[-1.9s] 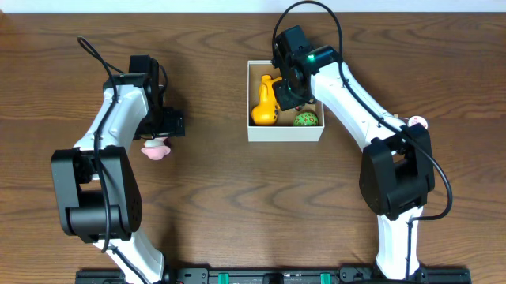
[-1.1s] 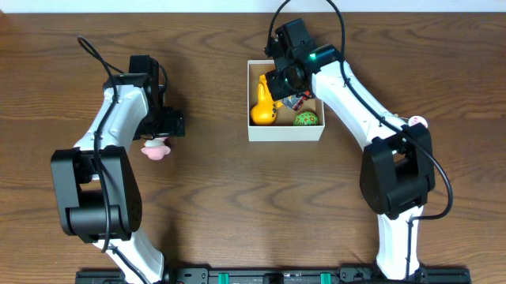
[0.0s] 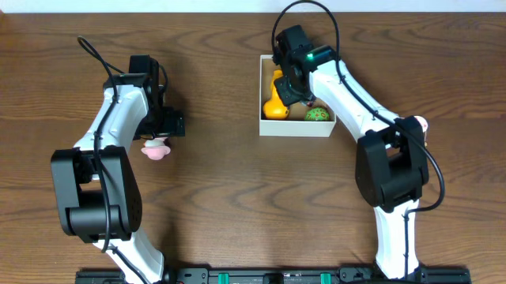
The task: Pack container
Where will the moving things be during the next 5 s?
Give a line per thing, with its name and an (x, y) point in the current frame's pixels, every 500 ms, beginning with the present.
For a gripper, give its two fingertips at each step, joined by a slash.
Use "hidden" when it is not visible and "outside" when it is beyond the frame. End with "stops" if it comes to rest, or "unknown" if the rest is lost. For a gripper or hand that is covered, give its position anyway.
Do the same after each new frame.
yellow rubber animal toy: (280, 95) (281, 94) (281, 94) (281, 94) (281, 94) (282, 94) (290, 92) stops
green patterned ball: (317, 116) (319, 115) (319, 115) (319, 115) (319, 115) (319, 115) (327, 112) stops
red and grey toy truck: (309, 90) (310, 89) (310, 89) (310, 89) (310, 89) (312, 88) (320, 85) stops
robot's right gripper: (293, 92)/(293, 92) (301, 88)/(302, 87) (292, 75)/(295, 74) (289, 75)/(292, 74) (292, 85)/(294, 84) (298, 93)/(299, 93) (311, 91)/(313, 91) (306, 74)/(309, 72) (297, 59)/(297, 59) (329, 57)/(338, 55) (386, 76)/(403, 77)

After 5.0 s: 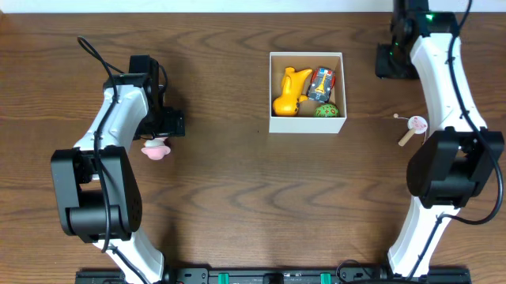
small rattle drum with wooden handle: (414, 129) (414, 129) (414, 129) (414, 129) (402, 102) (352, 66) (313, 69) (302, 89) (314, 87) (317, 90) (309, 96)
robot's right gripper: (386, 76)/(403, 77) (398, 120)/(416, 127) (397, 132)/(415, 141) (405, 135)/(411, 138) (402, 123)/(405, 124) (346, 57)/(350, 55) (308, 85)/(309, 81) (307, 100)/(308, 96) (328, 92)/(330, 89) (326, 93)/(328, 90) (311, 104)/(320, 85)

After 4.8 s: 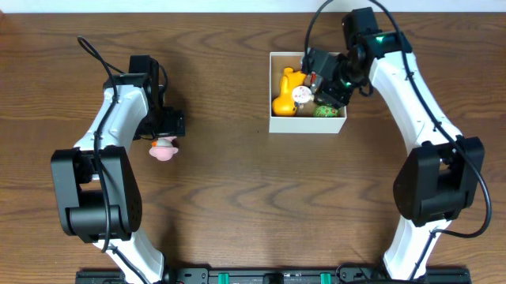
pink and white duck figure: (163, 142) (163, 142) (163, 142) (163, 142) (163, 142) (163, 142) (165, 131) (171, 99) (193, 65) (256, 59) (289, 78)
robot's left gripper: (141, 137)/(177, 134) (141, 137)/(177, 134) (141, 137)/(177, 134) (141, 137)/(177, 134) (141, 137)/(177, 134) (141, 135)/(177, 133) (147, 144)/(175, 142) (165, 145)/(166, 145) (187, 68)/(187, 68) (258, 61)/(259, 61) (291, 84)/(292, 84)
robot's right gripper: (315, 102)/(323, 85) (310, 95)/(319, 81) (354, 72)/(391, 61) (383, 71)/(422, 65) stops

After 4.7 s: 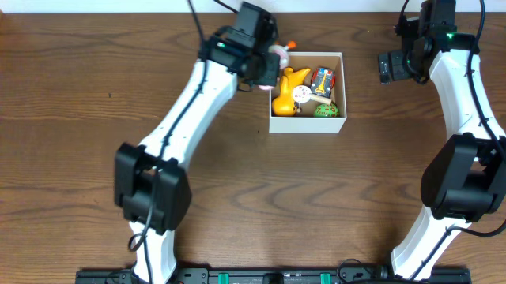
white cardboard box: (307, 92) (307, 92) (300, 92) (294, 92) stops
yellow rubber animal toy: (289, 92) (289, 92) (284, 90) (279, 89) stops
green patterned ball: (327, 112) (327, 112) (319, 113) (312, 114) stops
small rattle drum with wooden handle: (308, 95) (308, 95) (304, 97) (301, 98) (302, 99) (302, 99) stops
pink and white duck figure: (274, 65) (298, 88) (295, 90) (292, 92) (293, 93) (294, 94) stops
robot's left gripper: (269, 72)/(270, 72) (290, 91)/(291, 91) (270, 89)/(298, 95) (271, 70)/(301, 76) (289, 69)/(290, 69) (290, 78)/(290, 79) (290, 91)/(291, 91) (288, 103)/(289, 103) (286, 105)/(286, 105) (276, 90)/(291, 95) (232, 64)/(264, 69)

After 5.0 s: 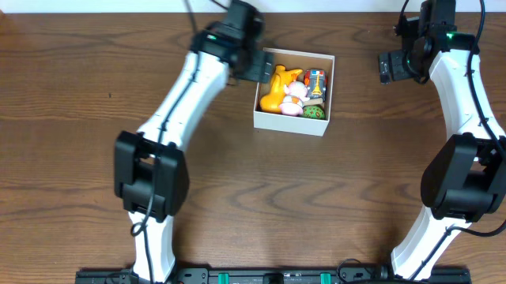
robot's left gripper: (232, 64)/(264, 69) (147, 55)/(183, 49) (127, 57)/(163, 49) stops
robot's right gripper: (383, 71)/(422, 65) (383, 71)/(422, 65) (383, 71)/(422, 65) (383, 71)/(422, 65) (383, 71)/(422, 65) (383, 71)/(422, 65) (383, 71)/(422, 65) (383, 71)/(422, 65) (383, 71)/(422, 65) (384, 77)/(423, 71) (397, 57)/(445, 49)

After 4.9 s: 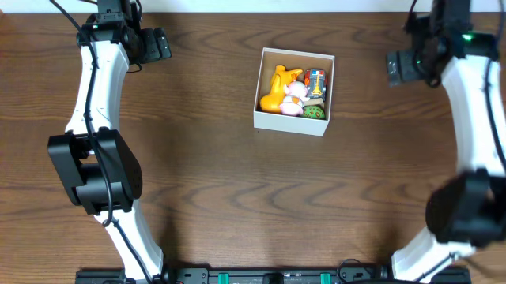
robot's right gripper: (392, 68)/(435, 61) (408, 50)/(469, 37) (421, 81)/(493, 69) (379, 119)/(433, 108) (368, 144)/(417, 133) (364, 155)/(412, 146) (361, 159)/(407, 150) (364, 160)/(409, 155) stops

